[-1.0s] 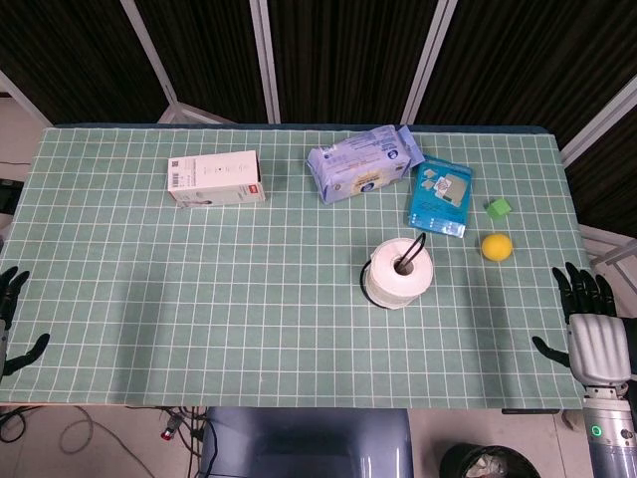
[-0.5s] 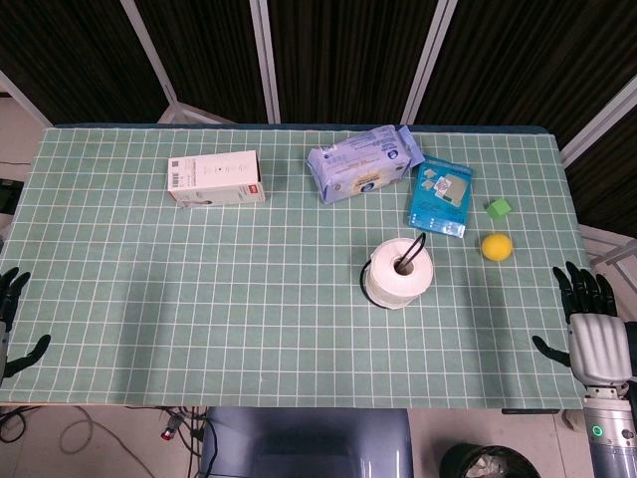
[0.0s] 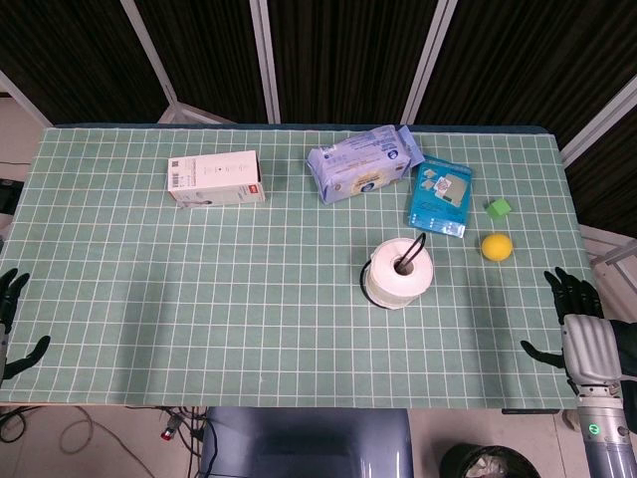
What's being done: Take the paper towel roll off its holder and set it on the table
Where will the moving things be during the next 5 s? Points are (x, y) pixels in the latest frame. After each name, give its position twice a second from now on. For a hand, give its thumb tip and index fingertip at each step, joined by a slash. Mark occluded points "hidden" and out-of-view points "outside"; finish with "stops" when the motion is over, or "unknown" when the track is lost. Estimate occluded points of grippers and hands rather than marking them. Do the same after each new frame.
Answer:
white paper towel roll: (399, 273) (399, 273) (399, 273) (399, 273) (399, 273) (398, 270) (399, 265) (407, 243) (440, 200) (500, 167) (533, 234)
black wire paper towel holder: (391, 276) (391, 276) (391, 276) (391, 276) (391, 276) (392, 273) (393, 270) (391, 262) (388, 256) stops
right robot hand: (523, 343)/(545, 272) (479, 327)/(513, 262) (433, 317)/(464, 258) (409, 311)/(439, 256) (394, 304)/(429, 252) (387, 296)/(425, 248) (388, 288)/(428, 245) (395, 269)/(440, 225) (423, 236)/(481, 175) (478, 207)/(548, 138) (515, 268)/(576, 210)

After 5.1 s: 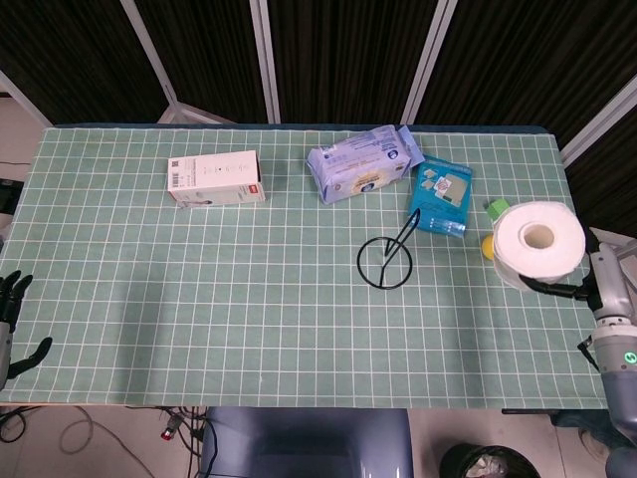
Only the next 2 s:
white paper towel roll: (538, 244) (457, 313) (401, 321) (385, 323) (383, 326)
right robot hand: (520, 277)/(579, 221) (446, 341)/(491, 289) (393, 350)/(426, 295) (381, 356)/(403, 289) (402, 352)/(422, 281)

